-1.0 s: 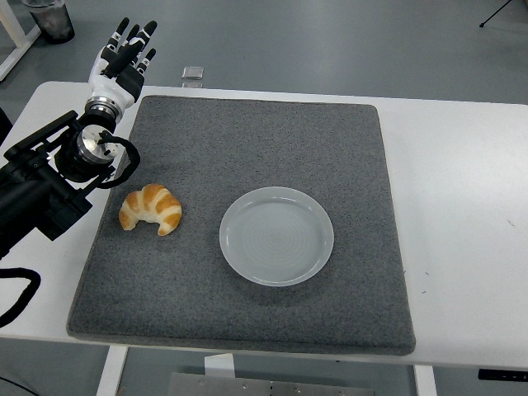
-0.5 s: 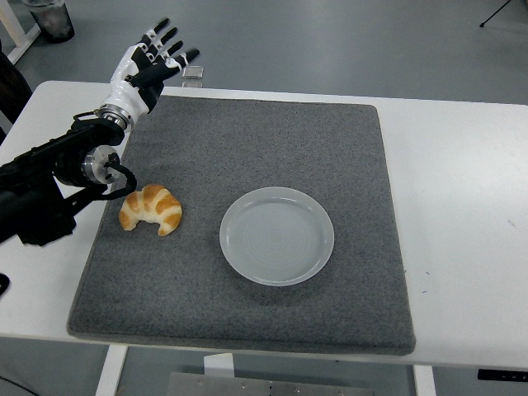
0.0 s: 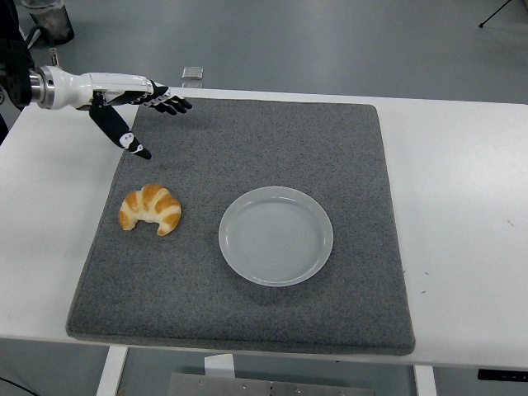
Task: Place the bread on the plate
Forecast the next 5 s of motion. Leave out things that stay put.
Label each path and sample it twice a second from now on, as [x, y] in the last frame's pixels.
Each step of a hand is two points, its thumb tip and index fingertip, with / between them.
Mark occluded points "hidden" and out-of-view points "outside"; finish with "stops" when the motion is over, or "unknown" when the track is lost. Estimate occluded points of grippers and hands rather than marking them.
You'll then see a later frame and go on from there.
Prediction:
croissant: [150, 209] [150, 209] [150, 209] [150, 209] [150, 210] [146, 192] [177, 72] [266, 137] [253, 209] [257, 224] [258, 230]
five-fingered robot hand: [149, 158]/[191, 107] [108, 215]/[167, 184] [130, 222]/[186, 192] [146, 226]/[190, 208] [157, 226]/[186, 216] [155, 208]/[180, 204] [188, 92]/[218, 87] [273, 157]/[306, 158] [258, 224]/[284, 226] [262, 238]/[286, 239] [264, 243]/[287, 245]

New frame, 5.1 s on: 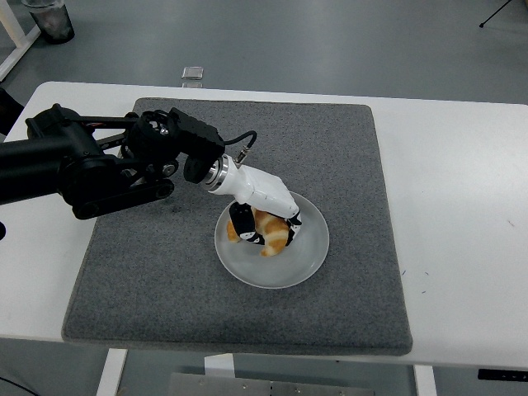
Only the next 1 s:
five-fingered robot hand: [264, 243]/[287, 245] [260, 246]/[306, 238] [306, 159]/[371, 99]

